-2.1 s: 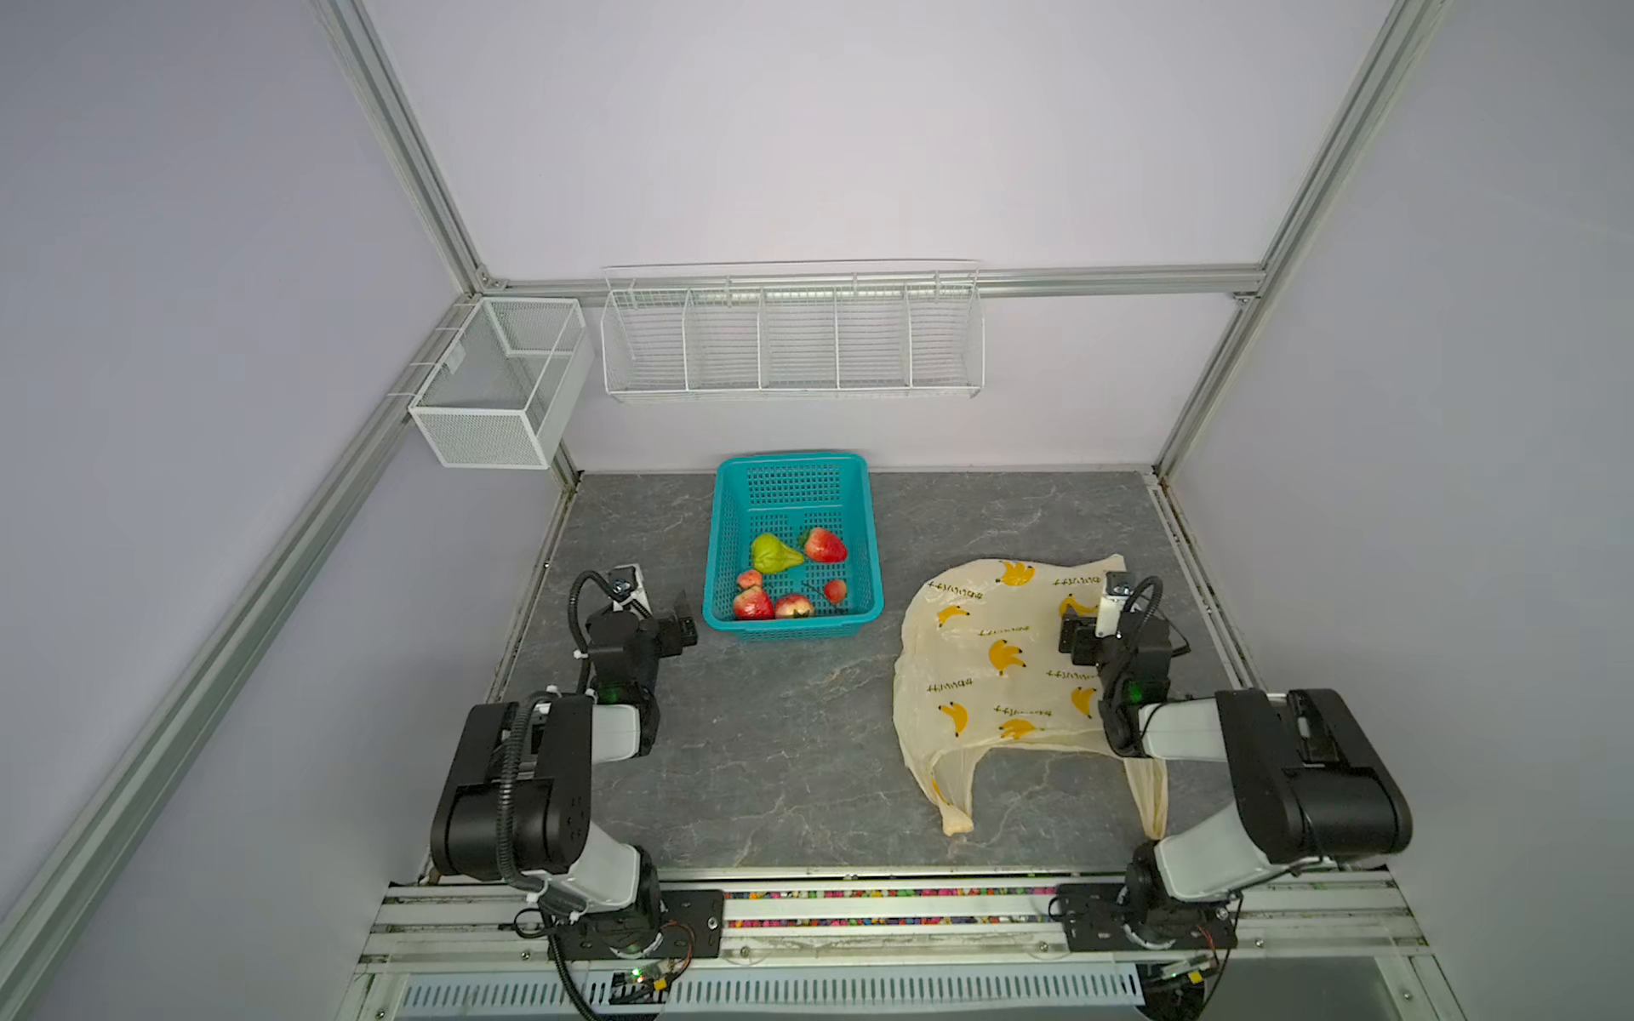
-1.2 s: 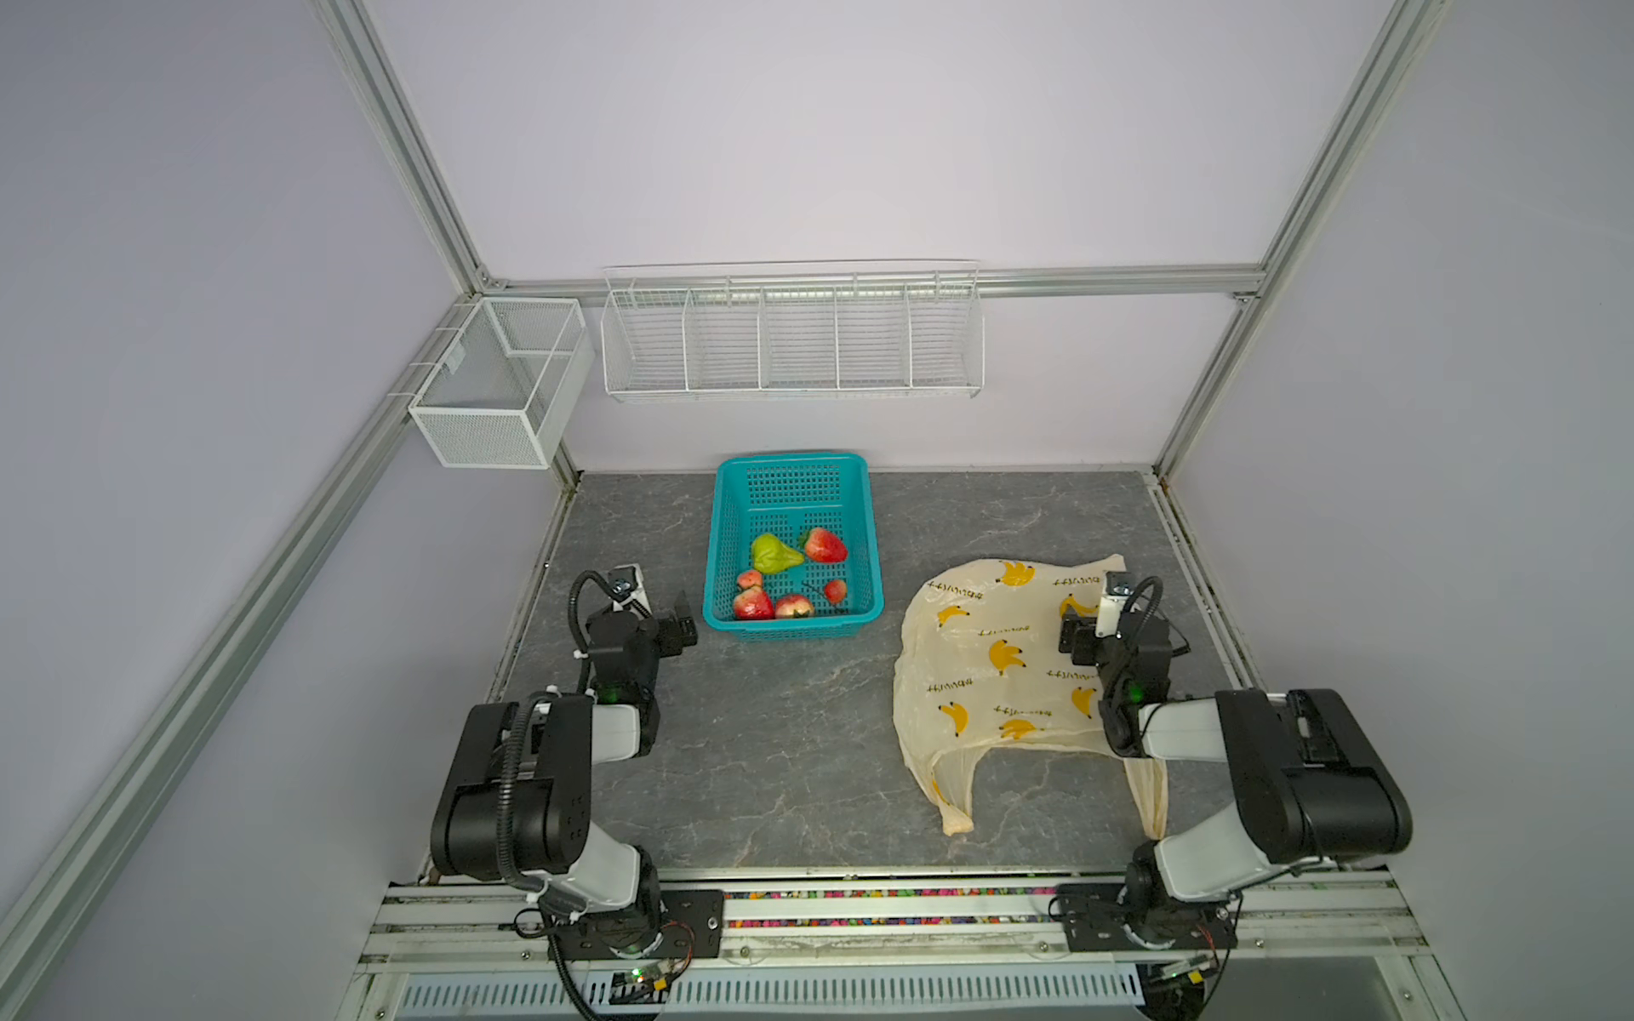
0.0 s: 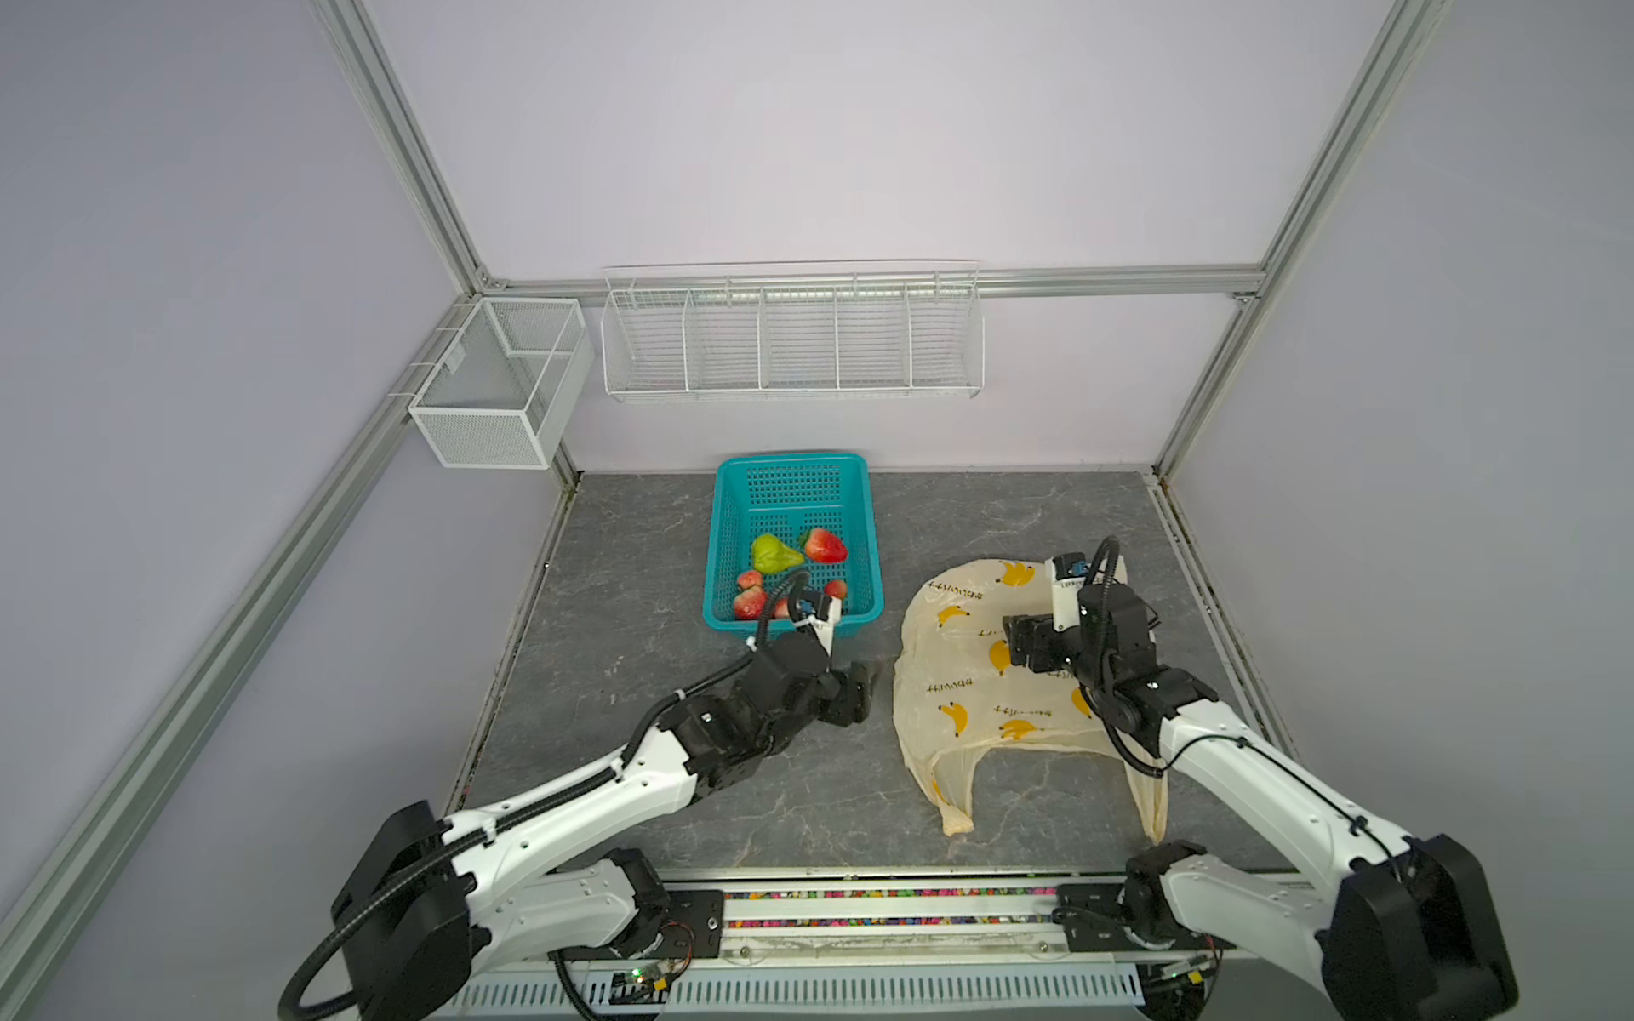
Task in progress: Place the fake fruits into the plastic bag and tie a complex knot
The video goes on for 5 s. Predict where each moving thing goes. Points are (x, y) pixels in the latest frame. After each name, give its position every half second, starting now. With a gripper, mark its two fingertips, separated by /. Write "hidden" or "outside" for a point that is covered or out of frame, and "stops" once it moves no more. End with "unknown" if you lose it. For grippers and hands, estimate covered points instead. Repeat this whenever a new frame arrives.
cream plastic bag with banana prints: (1014, 664) (1014, 664) (1011, 634) (964, 567) (954, 565) (952, 562) (952, 562) (951, 561) (957, 568) (1016, 642) (1026, 658)
robot's left gripper: (829, 656)/(876, 665) (879, 729)/(913, 737) (924, 664)/(926, 664) (873, 572)/(875, 572) (874, 585)/(876, 585) (875, 586)/(877, 586) (875, 586)/(877, 586) (876, 586)/(878, 586) (869, 564)/(888, 565) (775, 537)/(824, 533) (828, 694)/(874, 712)
robot's right gripper: (1007, 615)/(1060, 610) (1009, 615)/(1062, 611) (1013, 612)/(1070, 601) (974, 649)/(1018, 613) (960, 642)/(985, 612) (954, 634)/(976, 606) (959, 629)/(983, 599) (960, 631)/(981, 604) (972, 598)/(973, 597) (1042, 617)/(1043, 617) (1030, 586)/(1032, 586)

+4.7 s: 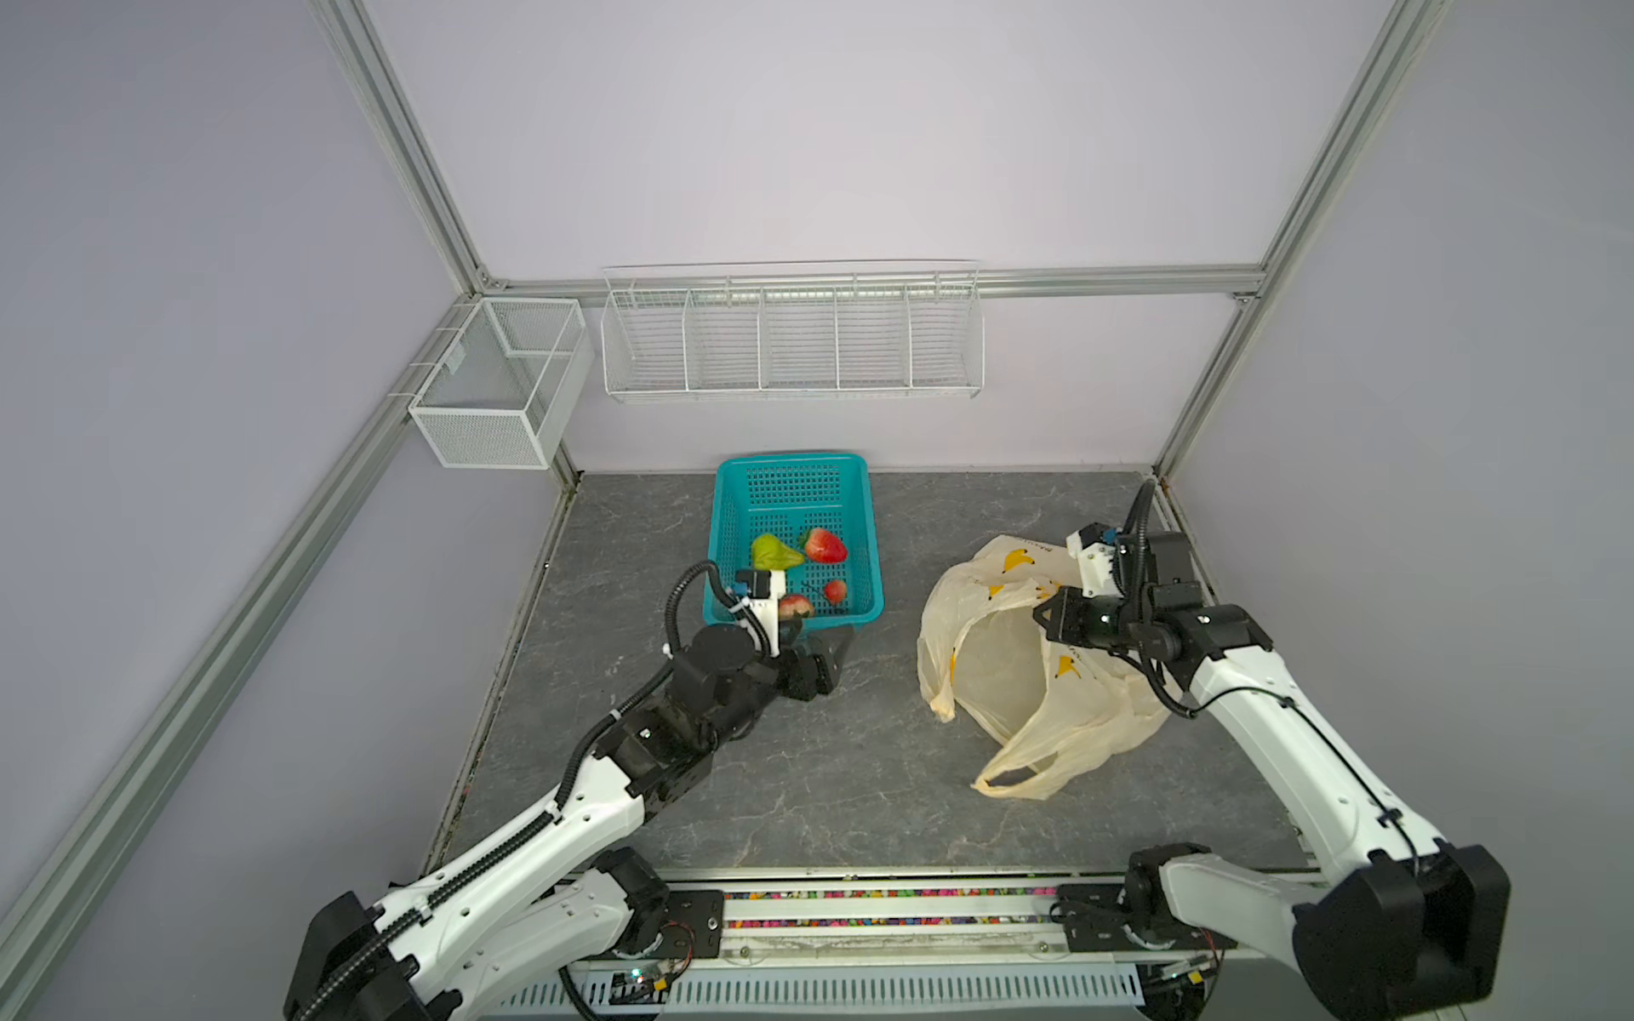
cream plastic bag with banana prints: (1034, 669) (1021, 651) (1020, 647) (1027, 653) (1034, 659) (1024, 646) (1018, 640) (1034, 660) (1044, 665) (1034, 650) (1021, 634)
robot's left gripper: (798, 621)/(847, 627) (843, 680)/(892, 704) (894, 610)/(940, 639) (891, 612)/(937, 642) (899, 649)/(914, 660) (952, 602)/(954, 604) (941, 611)/(943, 611) (876, 593)/(879, 594) (854, 588)/(900, 607) (778, 554)/(829, 557) (747, 529)/(796, 531)
robot's right gripper: (1036, 609)/(1038, 610) (1021, 589)/(1023, 590) (1012, 603)/(1014, 604) (1021, 606)/(1022, 606) (1023, 605)/(1027, 605) (1019, 616)/(1039, 609) (1013, 612)/(1030, 605) (1038, 603)/(1040, 603) (1036, 603)/(1037, 604) (1016, 592)/(1016, 593) (1003, 576)/(1004, 576)

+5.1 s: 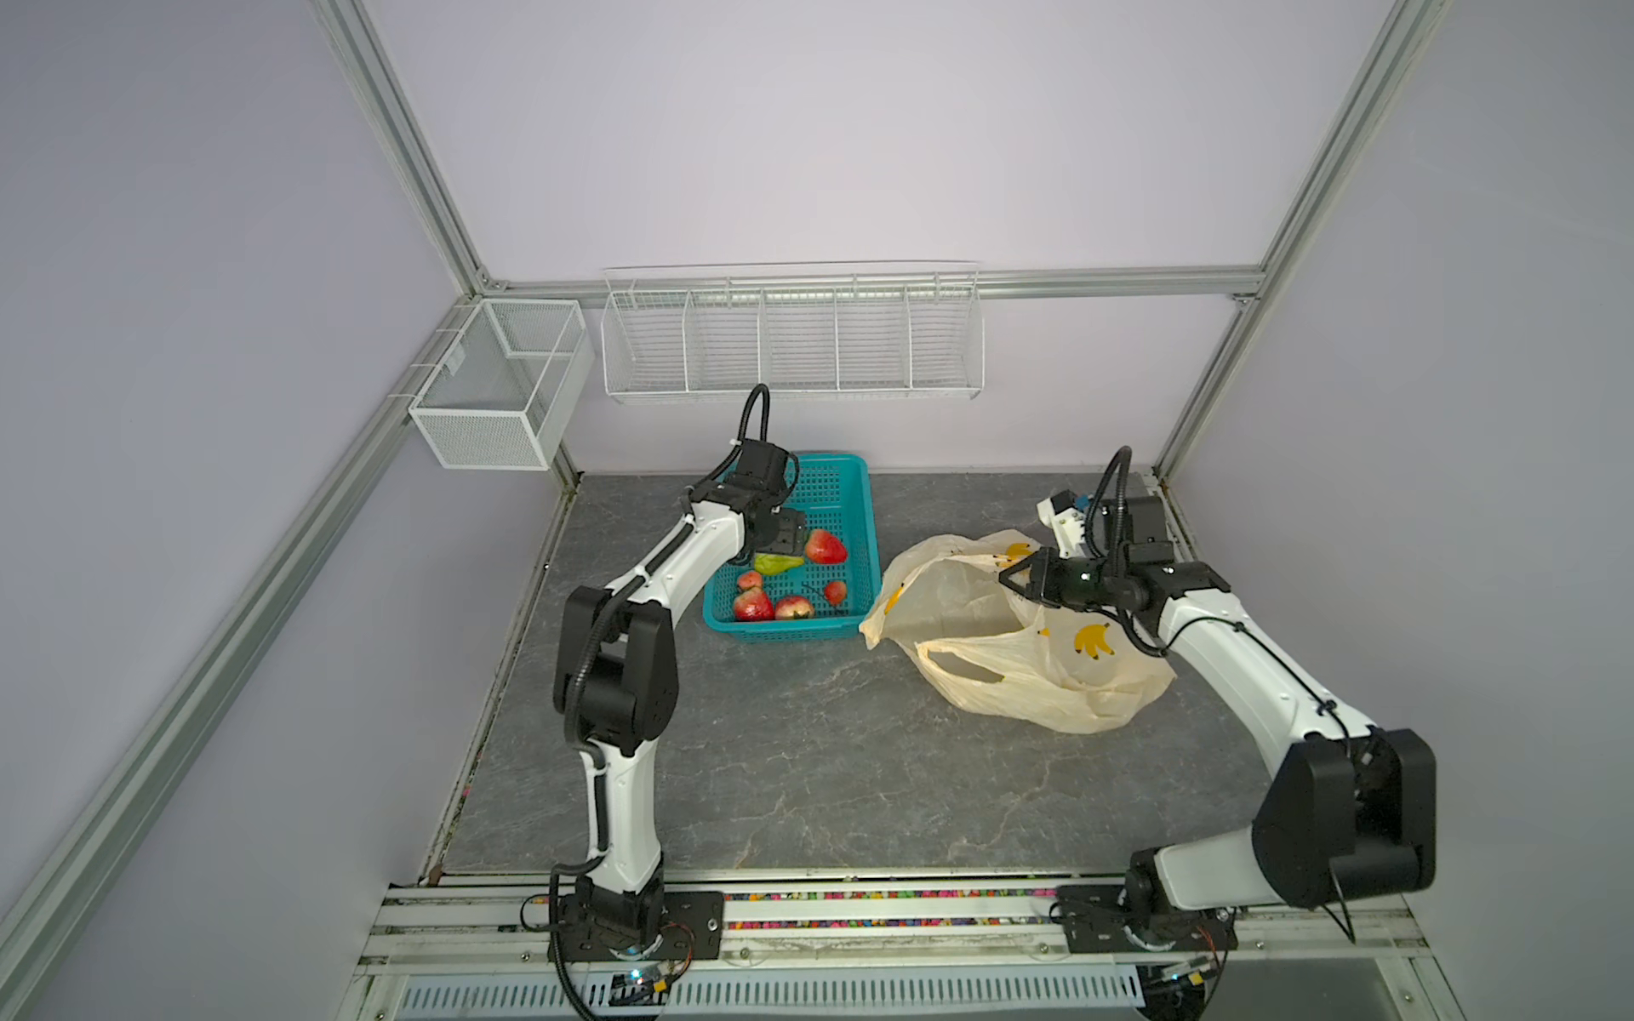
green pear: (774, 554) (774, 554) (779, 554) (777, 552) (768, 544) (896, 582) (941, 625) (961, 632) (974, 633) (986, 636) (990, 638)
robot's left gripper: (748, 533)/(796, 537) (752, 547)/(796, 552) (758, 551)/(795, 552) (770, 547)/(794, 546) (747, 543)/(772, 539) (866, 574)/(893, 583) (922, 605)/(945, 618) (936, 608)/(959, 616) (950, 622)/(980, 629) (944, 618)/(983, 634) (867, 643)/(912, 665)

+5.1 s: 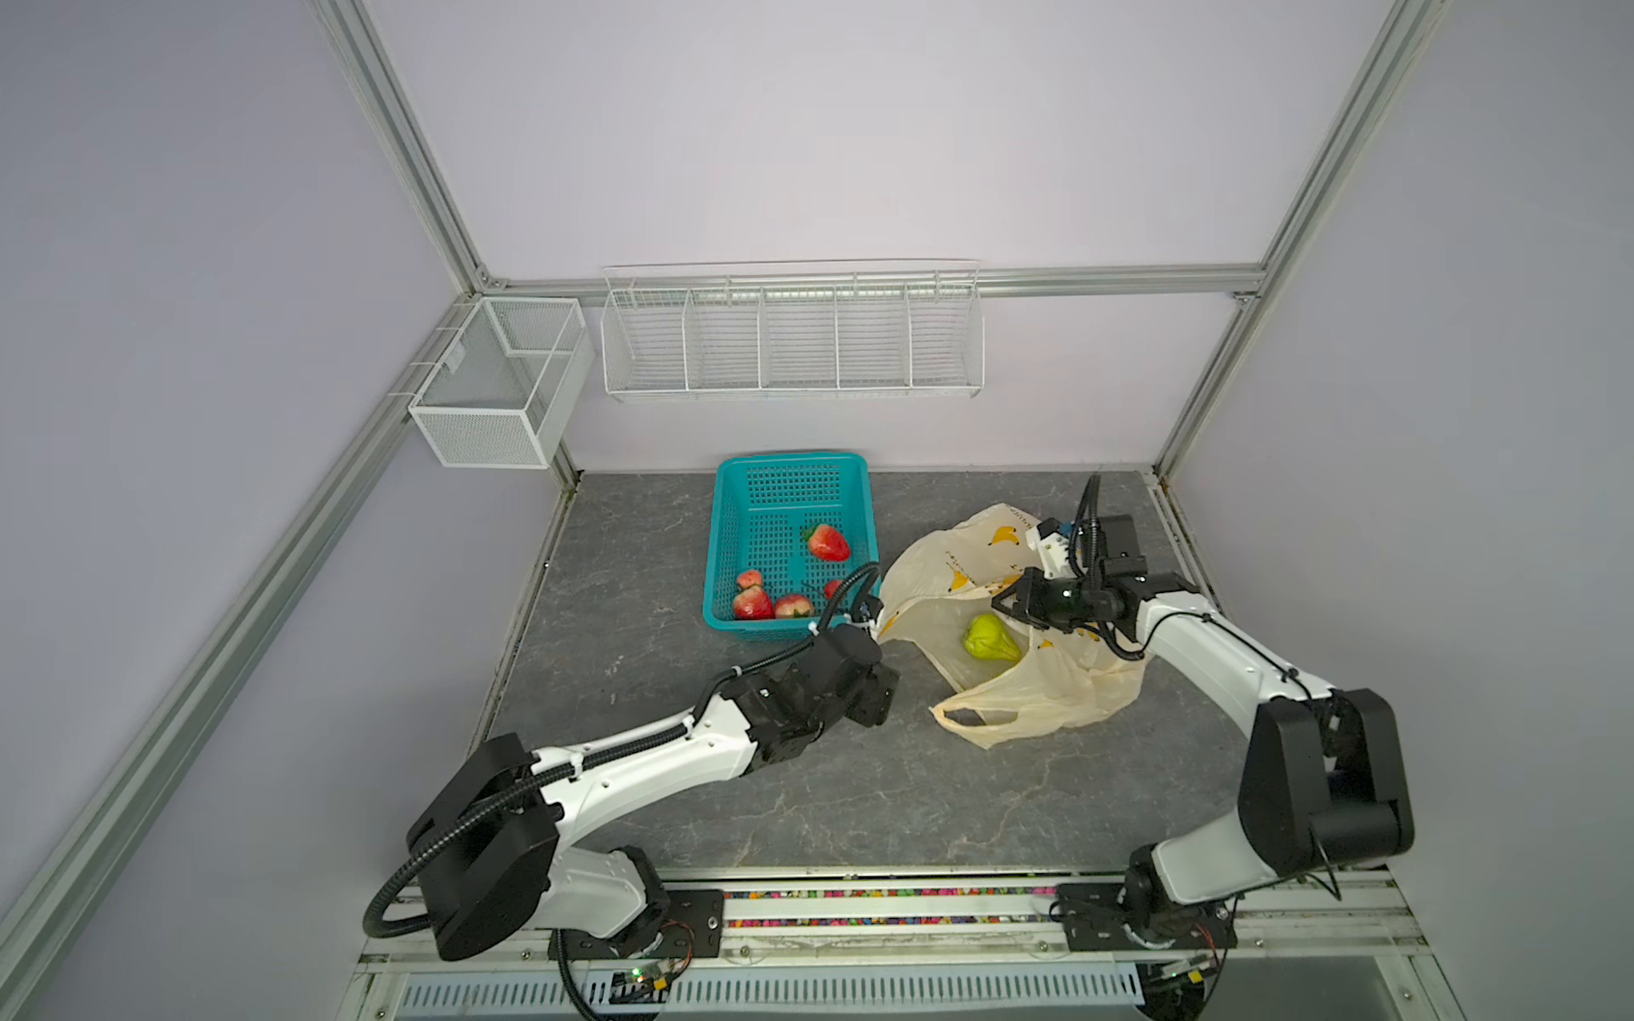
robot's left gripper: (849, 654)/(894, 675) (860, 641)/(880, 649) (927, 607)/(929, 608) (931, 567)/(933, 567) (819, 557)/(864, 564) (786, 528)/(828, 525) (809, 542)/(848, 538) (815, 550)/(851, 546) (825, 538)/(855, 533) (830, 543)/(855, 538) (811, 532)/(838, 527)
robot's right gripper: (995, 599)/(996, 599) (994, 599)/(995, 599) (1035, 599)/(1036, 599) (1061, 597)/(1063, 597) (1039, 589)/(1041, 589) stops

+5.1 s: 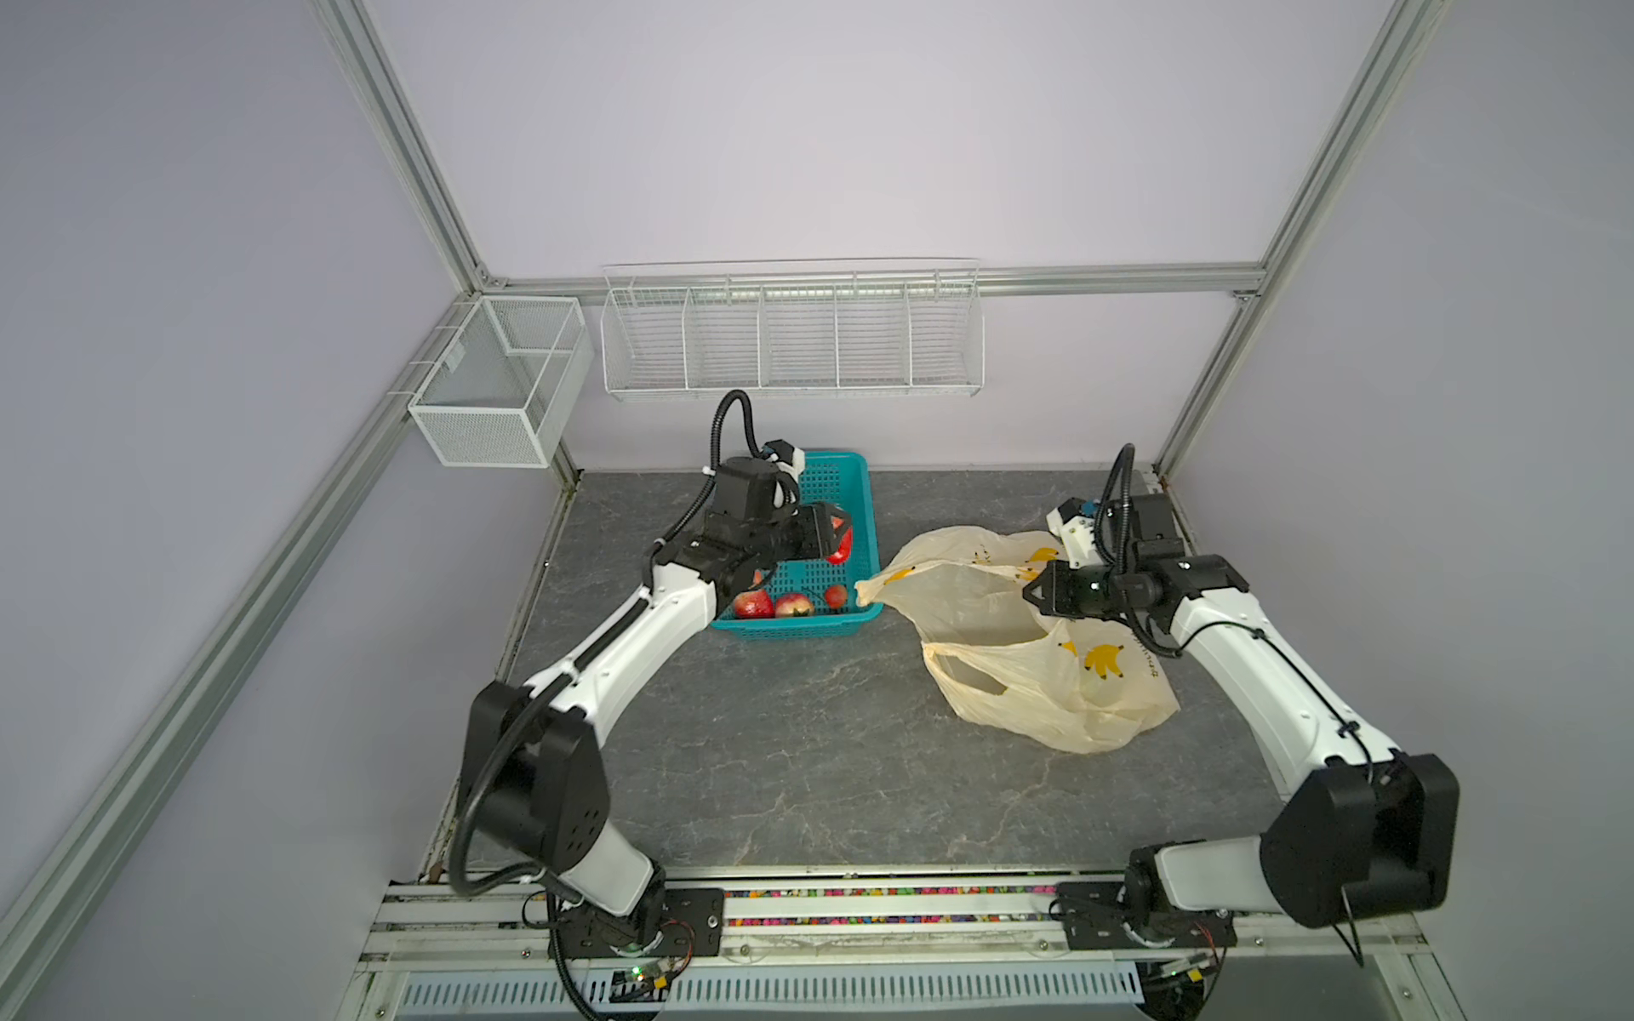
large red-orange strawberry: (837, 541) (940, 605) (968, 632) (972, 630) (975, 624) (980, 638) (989, 637) (978, 642) (958, 656) (963, 641) (973, 664)
robot's left gripper: (818, 526)/(847, 523) (937, 595)/(966, 613) (961, 612)/(990, 630) (955, 619)/(991, 638) (955, 593)/(1001, 620) (962, 613)/(1003, 640) (964, 606)/(1016, 636) (955, 609)/(1004, 648) (937, 612)/(971, 664) (954, 586)/(985, 633) (964, 643)/(983, 695)

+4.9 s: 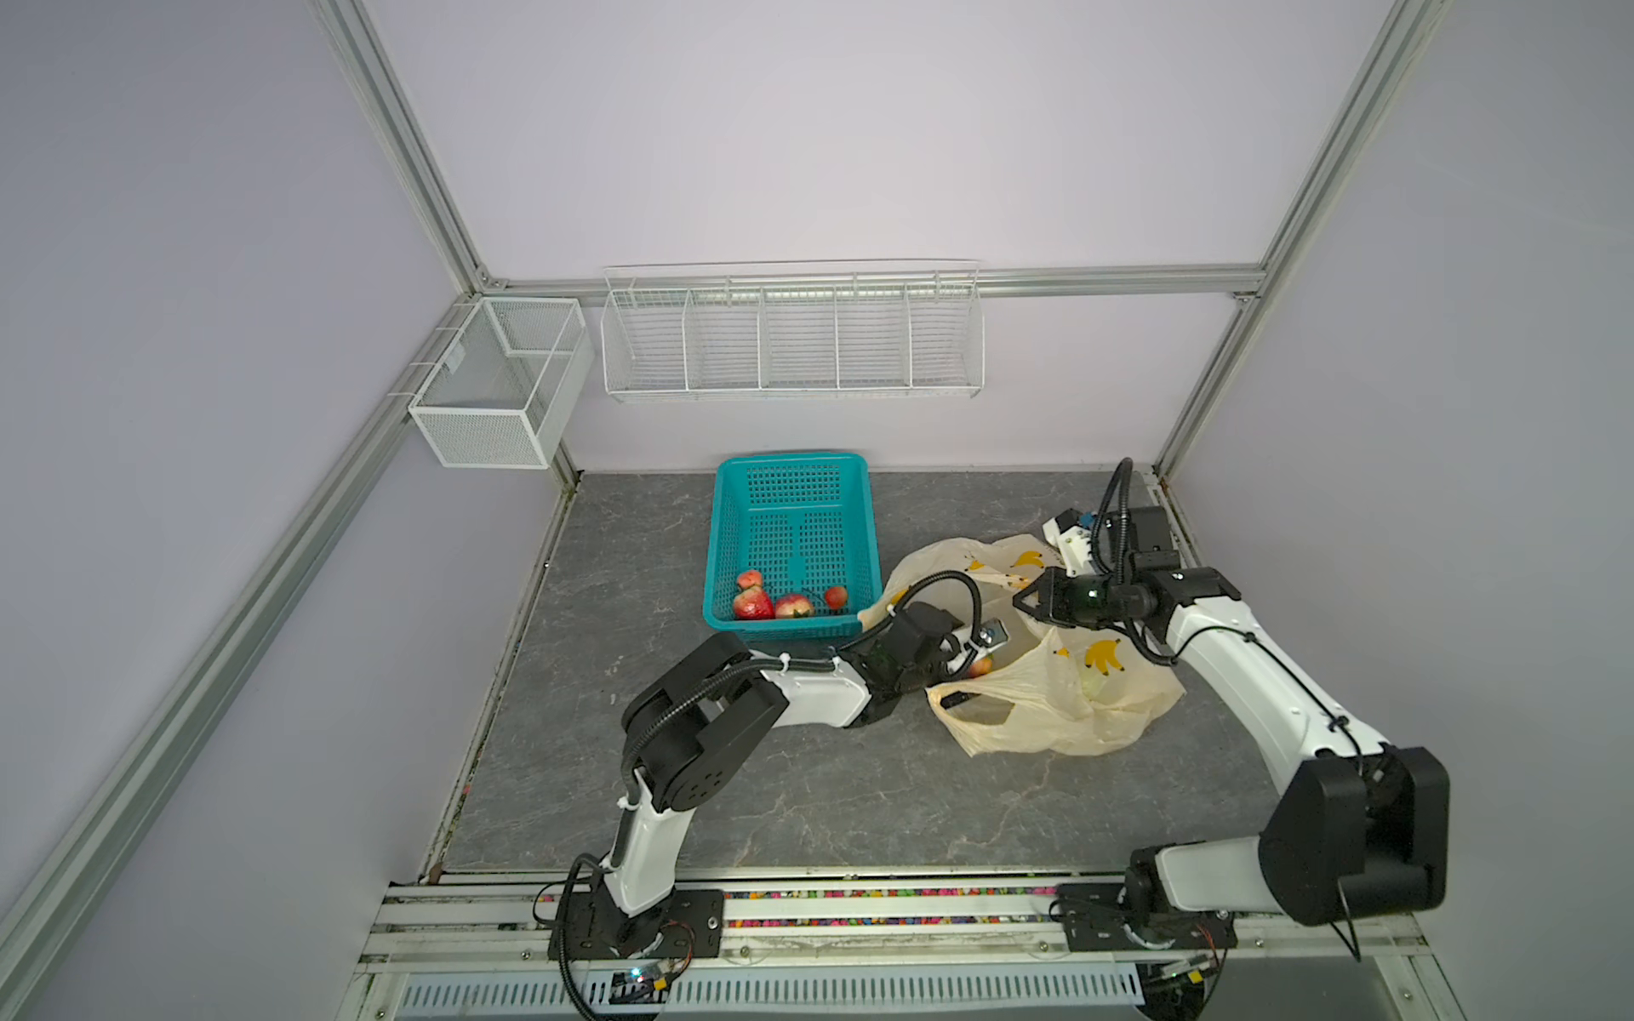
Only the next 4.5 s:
red strawberry with pale top: (794, 607) (794, 607) (794, 607) (794, 607) hidden (794, 607) hidden hidden hidden (950, 633)
robot's left gripper: (965, 627)/(987, 677) (939, 646)/(960, 701) (931, 653)/(959, 708) (931, 626)/(968, 675) (874, 584)/(919, 617) (775, 569)/(821, 571) (777, 604)/(824, 609) (782, 615)/(822, 619) (785, 592)/(820, 595) (882, 616)/(919, 639)

